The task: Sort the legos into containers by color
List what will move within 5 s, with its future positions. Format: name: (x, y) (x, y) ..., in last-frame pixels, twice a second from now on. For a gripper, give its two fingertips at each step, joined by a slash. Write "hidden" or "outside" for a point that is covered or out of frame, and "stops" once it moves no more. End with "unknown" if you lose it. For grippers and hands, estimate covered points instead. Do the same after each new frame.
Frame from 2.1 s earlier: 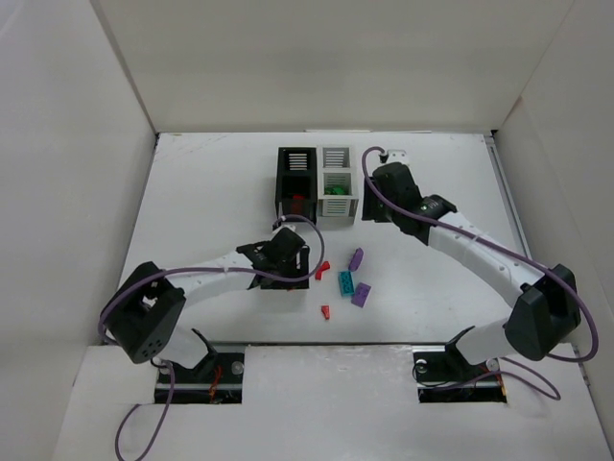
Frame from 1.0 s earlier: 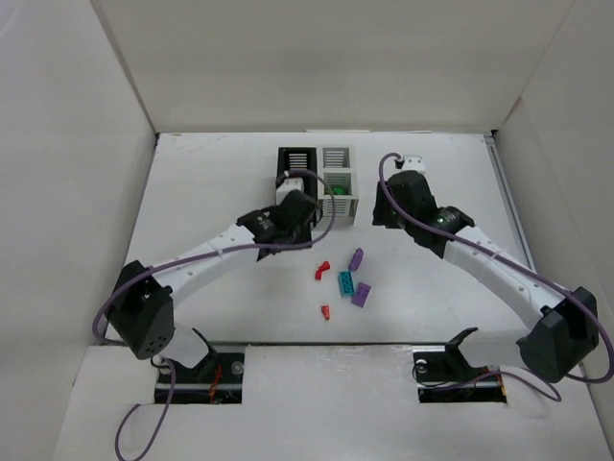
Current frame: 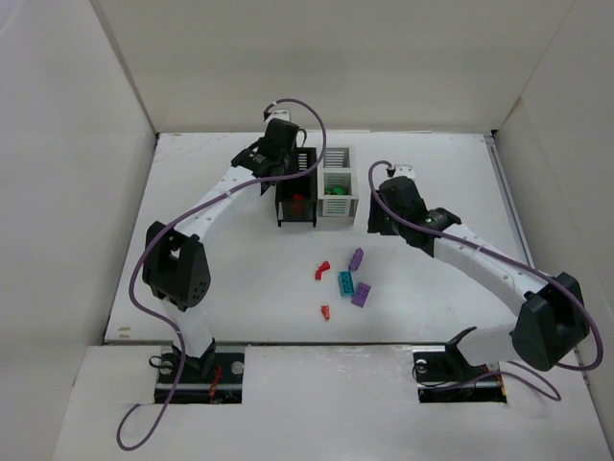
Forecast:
small red lego piece: (318, 275) (318, 275) (318, 275) (318, 275) hidden hidden hidden (292, 196) (296, 198) stops
robot's left gripper: (281, 169)/(292, 169) (279, 177)/(303, 176) (242, 211)/(277, 200) (228, 237)/(262, 222) (228, 241)/(262, 227) (227, 242)/(261, 227) (228, 244)/(261, 229) (227, 245)/(261, 230) (248, 240)/(282, 233) (305, 262)/(328, 271) (314, 262)/(330, 271)
robot's right gripper: (370, 221)/(387, 222) (362, 222)/(379, 222) (314, 262)/(330, 258) (313, 270)/(329, 269) (313, 272)/(324, 272) (318, 275)/(323, 275) (286, 188)/(291, 188) (287, 180)/(300, 178) (301, 179)/(318, 177) (363, 195)/(380, 197) (369, 201)/(386, 203)

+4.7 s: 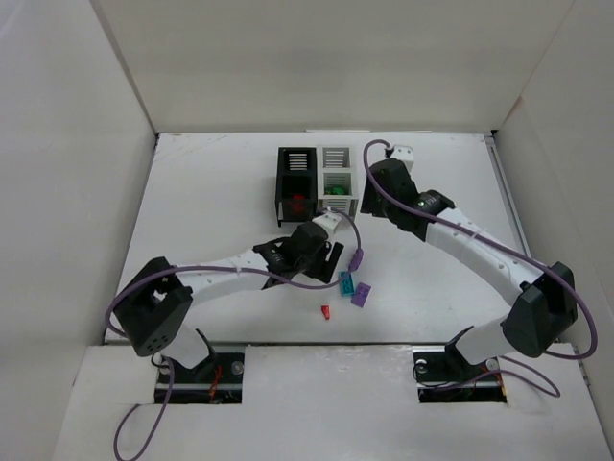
robot's left gripper: (312, 258)/(332, 269) (314, 267)/(325, 274) (320, 263)/(327, 267) (314, 245)/(319, 247) (285, 163)/(290, 164) (286, 179)/(301, 182) (287, 187)/(316, 191) (325, 288)/(350, 297) (322, 313)/(341, 318) (329, 311)/(339, 313) (325, 306)/(329, 306)
robot's right gripper: (366, 201)/(384, 203) (373, 205)/(390, 207) (377, 204)/(394, 207) (384, 203)/(400, 207) (390, 203)/(407, 207) (394, 204)/(411, 208) (395, 213)/(412, 217) (400, 224)/(417, 230) (402, 232)/(419, 237) stops

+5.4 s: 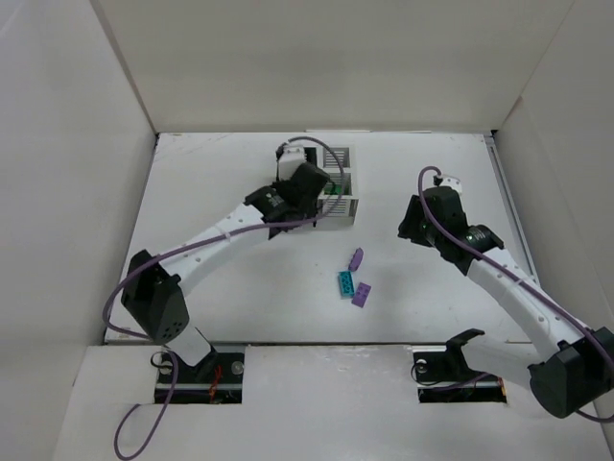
rounded purple lego: (356, 259) (356, 259) (356, 259) (356, 259) (356, 259) (357, 260) (358, 260) (361, 235) hidden hidden hidden
robot's left gripper: (299, 206)/(304, 205) (286, 173)/(292, 172) (280, 178)/(302, 177) (258, 210)/(293, 203) (259, 246)/(294, 237) (257, 250)/(291, 239) (255, 252)/(289, 241) (257, 250)/(292, 239) (261, 248)/(296, 239) (262, 245)/(297, 237) (294, 255)/(329, 256)
robot's right gripper: (401, 226)/(418, 231) (396, 213)/(413, 218) (394, 214)/(413, 219) (355, 239)/(377, 241) (346, 255)/(367, 259) (350, 257)/(362, 260) (354, 256)/(361, 258) (358, 215)/(366, 216) (344, 149)/(352, 150) (331, 147)/(347, 147) (357, 162)/(378, 165)

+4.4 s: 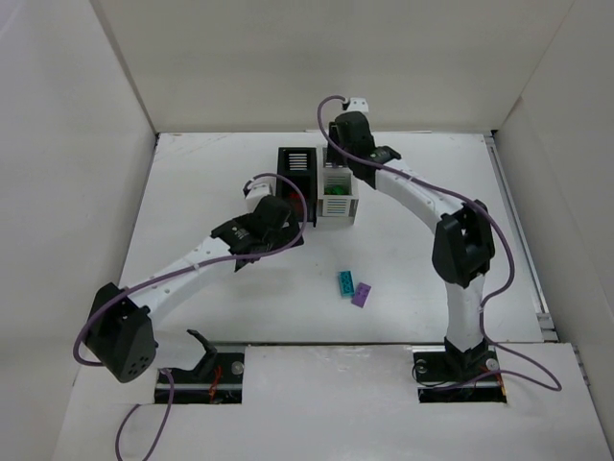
teal lego brick: (345, 283) (345, 283) (345, 283) (345, 283) (343, 283) (332, 258) hidden hidden (296, 166) stops
robot's left gripper: (262, 245)/(297, 236) (280, 251)/(316, 248) (318, 276)/(353, 278) (331, 278)/(363, 277) (339, 280)/(349, 279) (331, 260)/(341, 258) (275, 156)/(285, 152) (281, 149)/(291, 146) (279, 148)/(299, 141) (247, 181)/(281, 166) (249, 239)/(281, 224)
robot's right gripper: (332, 149)/(346, 150) (345, 157)/(364, 159) (396, 197)/(417, 204) (400, 197)/(422, 206) (402, 204)/(424, 213) (404, 206)/(427, 214) (402, 205)/(424, 211) (403, 205)/(424, 212) (403, 206)/(424, 212) (362, 252)/(385, 254) (352, 292)/(375, 295)

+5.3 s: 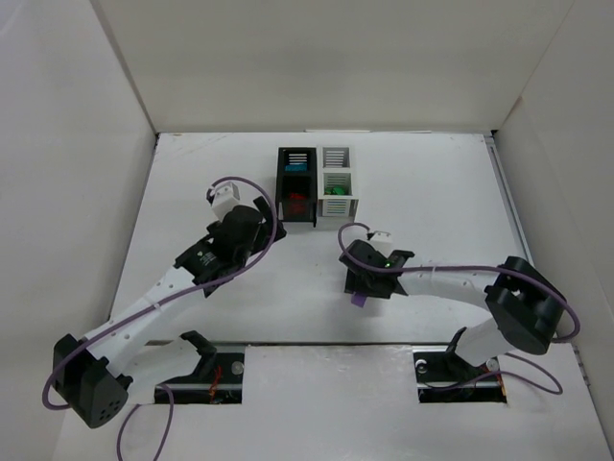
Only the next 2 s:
flat purple lego brick: (361, 295) (352, 255) (346, 230) hidden (341, 160)
robot's left gripper: (248, 238)/(280, 222) (249, 240)/(282, 224) (242, 238)/(273, 221) (233, 233)/(261, 212) (237, 229)/(266, 209)
robot's right gripper: (350, 288)/(371, 291) (362, 288)/(373, 290) (347, 159)/(359, 161) (335, 136)/(346, 136) (331, 135)/(352, 136)

